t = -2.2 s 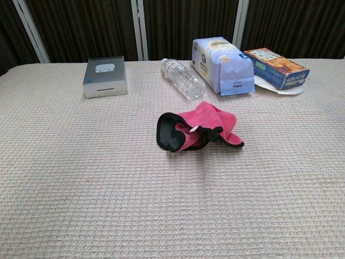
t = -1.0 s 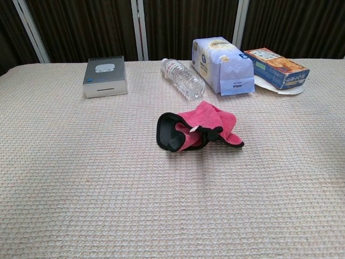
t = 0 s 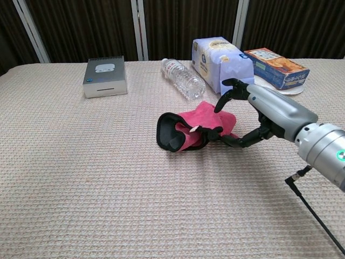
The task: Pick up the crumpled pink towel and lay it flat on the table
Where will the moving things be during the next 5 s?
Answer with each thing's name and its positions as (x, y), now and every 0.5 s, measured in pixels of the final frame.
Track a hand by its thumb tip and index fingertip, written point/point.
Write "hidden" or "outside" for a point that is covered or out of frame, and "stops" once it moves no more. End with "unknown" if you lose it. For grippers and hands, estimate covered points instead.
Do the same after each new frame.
pink towel with black trim: (198, 128) (198, 128) (198, 128) (198, 128) (200, 120) (202, 94) (202, 69) (204, 67) (202, 56) (202, 44) (205, 38)
left robot hand: outside outside outside outside outside outside outside (42, 58)/(19, 4) (79, 60)/(68, 14) (120, 61)/(121, 26) (138, 65)/(139, 27)
right robot hand: (220, 138)/(216, 112) (209, 133)/(209, 115) (210, 133)/(213, 123) (215, 131)/(217, 125) (223, 96)/(224, 88) (229, 52)/(230, 41) outside outside outside outside outside

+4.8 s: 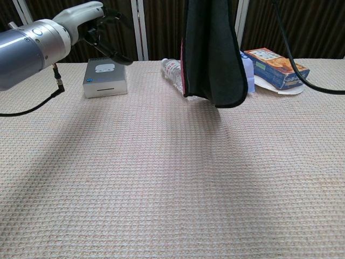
pink towel with black trim: (210, 39) (195, 37) (197, 40) (195, 41) (190, 43) (185, 42) (184, 42) (184, 45) (183, 47) (196, 54) (188, 52)
left robot hand: (132, 63)/(133, 30) (151, 69)/(151, 22) (175, 81)/(171, 25) (191, 86)/(188, 28) (191, 86)/(187, 31) (174, 77)/(170, 33) (171, 74)/(165, 44) (157, 78)/(153, 56) (151, 76)/(149, 65) (144, 51)/(144, 45) (139, 8)/(141, 6)

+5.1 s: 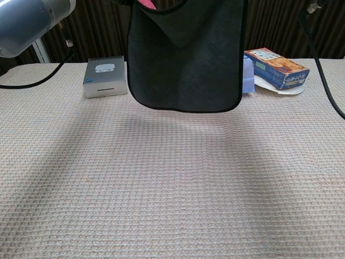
pink towel with black trim: (187, 51) (187, 46) (194, 54) (194, 82) (189, 103) (184, 122) (178, 140) (172, 150) (168, 153) (171, 163) (171, 163)
left robot hand: (138, 2)/(141, 0) outside outside (130, 55)/(132, 43) (116, 86)/(113, 70) (106, 112)/(103, 96) (101, 136)/(106, 124) (98, 149)/(104, 137) (87, 161)/(95, 149) (88, 185)/(108, 132) (61, 156)/(79, 99)
right robot hand: outside outside outside (259, 31)/(264, 23) (262, 76)/(266, 68) (265, 117)/(268, 109) (250, 141)/(252, 134) (236, 162)/(238, 154) (229, 173)/(232, 165) (230, 198)/(220, 135) (235, 192)/(225, 121)

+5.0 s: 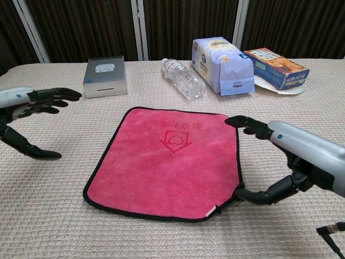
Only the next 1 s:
right robot hand: (235, 192)/(225, 121) (302, 146)/(293, 84) outside

